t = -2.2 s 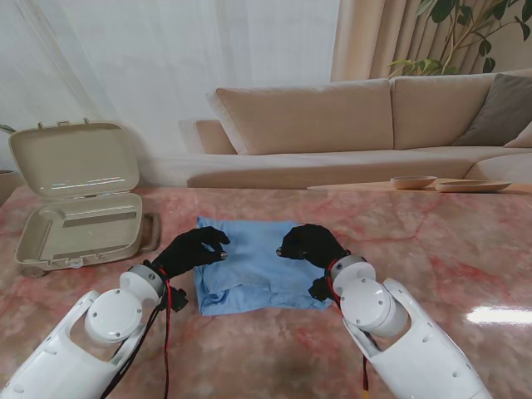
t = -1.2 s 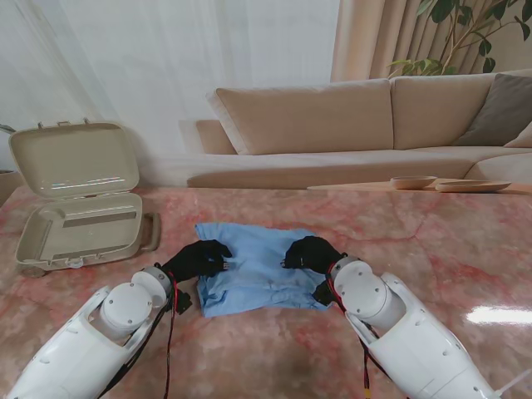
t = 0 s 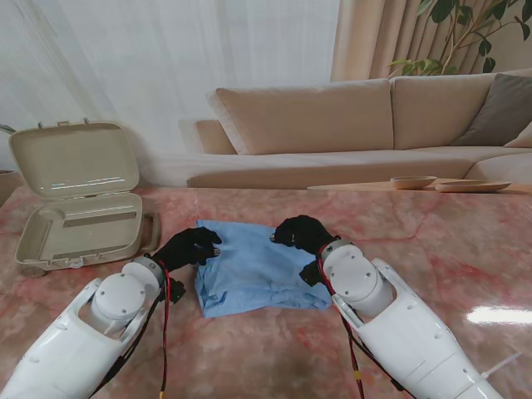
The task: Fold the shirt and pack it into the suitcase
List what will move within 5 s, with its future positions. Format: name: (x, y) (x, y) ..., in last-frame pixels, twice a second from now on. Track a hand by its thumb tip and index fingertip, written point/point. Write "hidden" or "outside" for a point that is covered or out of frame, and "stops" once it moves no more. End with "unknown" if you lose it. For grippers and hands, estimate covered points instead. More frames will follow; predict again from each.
light blue shirt: (260, 268) (260, 268) (260, 268) (261, 268) (261, 268) (260, 268) (258, 268) (257, 267) (259, 266) (265, 265) (272, 264)
left hand: (218, 252)/(220, 243) (215, 260)/(219, 251) (215, 260)/(219, 251) (214, 263)/(217, 253) (215, 269)/(217, 260) (215, 269)/(218, 260) (215, 270)/(217, 261) (212, 269)/(214, 260) (206, 266)/(210, 257) (220, 266)/(224, 258) (234, 266)/(238, 258)
right hand: (272, 238)/(276, 241) (269, 242)/(274, 245) (282, 238)/(286, 242) (301, 243)/(309, 248) (316, 256)/(330, 261) (311, 268)/(328, 272) (304, 269)/(322, 269) (308, 264)/(319, 261) (310, 257)/(319, 251) (312, 252)/(321, 245) (313, 247)/(322, 239)

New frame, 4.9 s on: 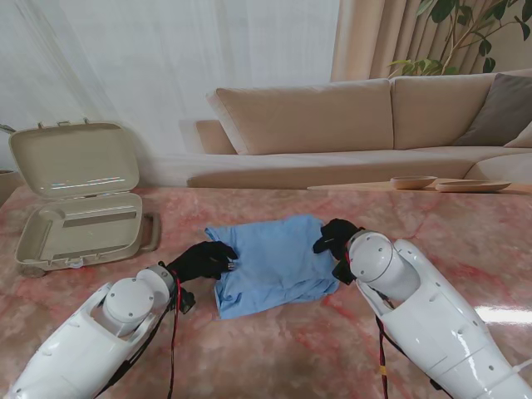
light blue shirt: (272, 264) (274, 262) (267, 259) (257, 262) (252, 266) (250, 268) stops
left hand: (233, 266)/(237, 258) (240, 266)/(244, 258) (242, 265)/(246, 257) (242, 266)/(244, 258) (239, 268)/(240, 259) (232, 271)/(233, 261) (209, 258)/(214, 246) (220, 223)/(224, 209) (241, 212)/(250, 193) (247, 222)/(255, 204) (240, 235)/(247, 221)
right hand: (315, 249)/(323, 241) (304, 241)/(313, 232) (279, 235)/(284, 221) (250, 247)/(257, 234) (234, 255)/(244, 247) (230, 259)/(243, 263) (229, 260)/(239, 266) (241, 268)/(249, 273) (250, 279)/(257, 283) (239, 284)/(246, 288) (232, 287)/(239, 292)

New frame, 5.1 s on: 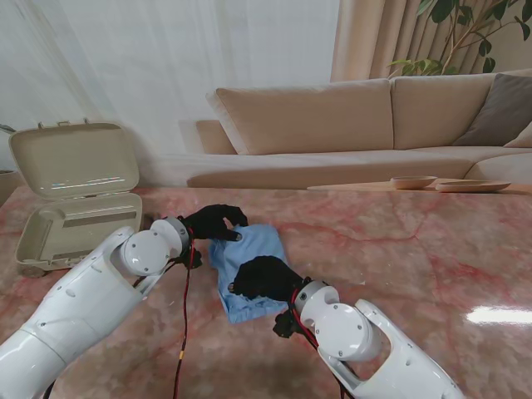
light blue shirt: (251, 272) (251, 273) (250, 273) (249, 271) (249, 271) (248, 271) (245, 273) (243, 282) (250, 293) (252, 302) (252, 303)
left hand: (239, 237)/(246, 224) (230, 241)/(239, 229) (224, 249)/(235, 234) (231, 241)/(235, 226) (232, 226)/(234, 213) (239, 237)/(243, 225) (230, 250)/(233, 233) (223, 272)/(222, 252) (222, 294)/(218, 275) (220, 308)/(215, 291) (205, 295)/(202, 282)
right hand: (230, 288)/(238, 293) (227, 295)/(234, 300) (229, 303)/(236, 307) (238, 288)/(244, 292) (255, 289)/(260, 293) (258, 298)/(262, 305) (260, 296)/(263, 306) (272, 289)/(276, 299) (287, 286)/(291, 296) (297, 293)/(301, 303) (295, 288)/(300, 297)

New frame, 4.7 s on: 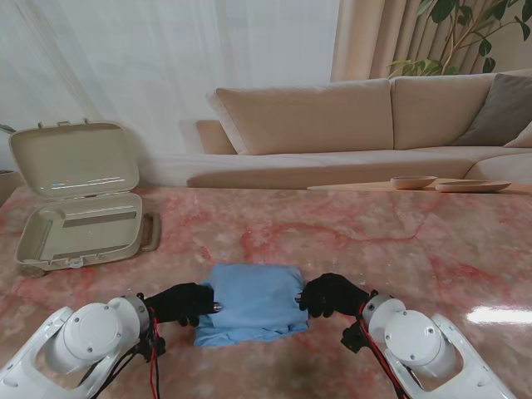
small beige suitcase: (80, 197) (80, 197) (80, 197) (80, 197) (80, 197) (80, 197) (80, 197) (80, 198) (84, 198) (93, 198) (123, 193)
left hand: (219, 308)/(214, 293) (194, 284)/(192, 273) (164, 266)/(163, 255) (125, 263)/(120, 239) (106, 269)/(101, 236) (106, 266)/(102, 237) (109, 265)/(107, 243) (106, 263)/(110, 246) (118, 259)/(123, 245) (139, 255)/(143, 240) (166, 255)/(170, 240)
right hand: (298, 298)/(302, 308) (293, 280)/(298, 289) (288, 267)/(293, 275) (283, 263)/(288, 271) (282, 265)/(286, 273) (279, 266)/(283, 274) (278, 267)/(283, 276) (280, 267)/(283, 278) (281, 268)/(284, 279) (283, 268)/(286, 280) (285, 268)/(289, 281)

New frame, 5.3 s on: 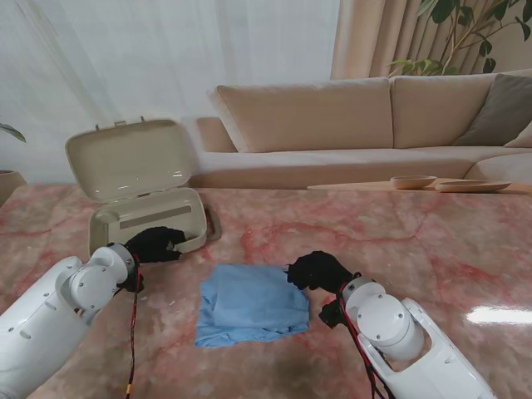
small beige suitcase: (141, 190) (160, 187) (185, 185) (206, 186) (224, 186) (237, 188) stops
left hand: (180, 254)/(185, 239) (203, 251)/(207, 235) (224, 249)/(228, 234) (240, 250)/(246, 236) (254, 250)/(261, 238) (262, 254)/(269, 241) (263, 256)/(270, 244) (259, 258)/(269, 246) (259, 261)/(269, 248) (253, 258)/(264, 247) (239, 255)/(245, 241)
right hand: (287, 268)/(290, 281) (289, 268)/(293, 281) (293, 269)/(296, 282) (295, 270)/(298, 283) (297, 270)/(300, 283) (298, 271)/(301, 284) (298, 272)/(301, 285) (298, 272)/(301, 285) (298, 272)/(302, 285) (298, 271)/(302, 284) (296, 267)/(301, 277)

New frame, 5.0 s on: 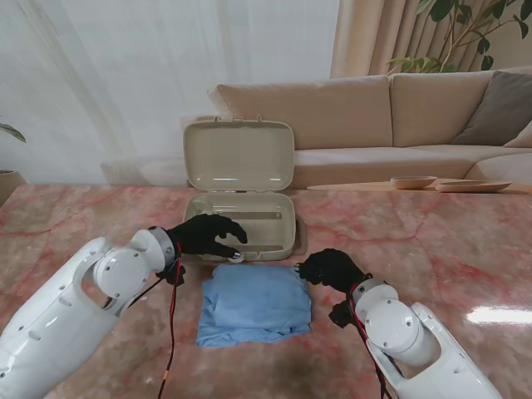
light blue shirt: (254, 304) (254, 304) (254, 304) (254, 304) (254, 305) (252, 309) (250, 313) (249, 321) (247, 334) stops
left hand: (239, 255)/(245, 241) (236, 268)/(239, 250) (240, 281)/(240, 257) (243, 301)/(242, 270) (241, 309)/(241, 277) (240, 320)/(243, 283) (241, 324)/(247, 282) (239, 322)/(247, 281) (237, 324)/(247, 289) (236, 321)/(248, 290) (235, 314)/(248, 286)
right hand: (296, 267)/(301, 277) (284, 280)/(288, 269) (272, 293)/(277, 267) (264, 301)/(270, 269) (259, 307)/(266, 270) (258, 310)/(263, 272) (262, 313)/(264, 272) (265, 319)/(265, 280) (265, 323)/(265, 290) (266, 318)/(264, 289) (267, 310)/(264, 284)

